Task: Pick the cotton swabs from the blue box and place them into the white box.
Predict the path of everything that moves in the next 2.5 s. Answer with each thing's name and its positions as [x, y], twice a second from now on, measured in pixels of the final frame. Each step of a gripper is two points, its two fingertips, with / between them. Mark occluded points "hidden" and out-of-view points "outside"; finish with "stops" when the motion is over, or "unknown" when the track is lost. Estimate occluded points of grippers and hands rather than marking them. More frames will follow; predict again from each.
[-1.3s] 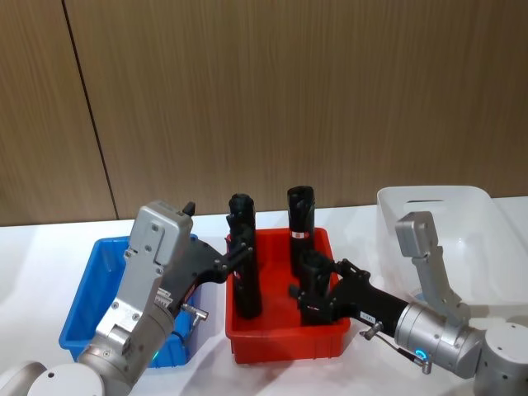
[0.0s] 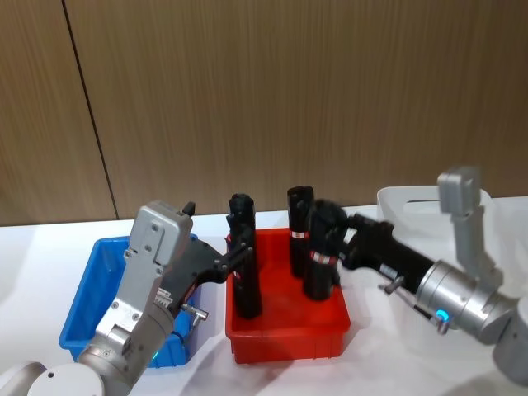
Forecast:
black roll with red label: [323, 250] [370, 226] [417, 202] [446, 199] [446, 228] [446, 245]
robot's right gripper: [321, 218]/[334, 209] [374, 157]/[389, 150] [427, 145]/[443, 139] [448, 169]/[463, 165] [443, 186]/[470, 179] [437, 184]/[479, 175]

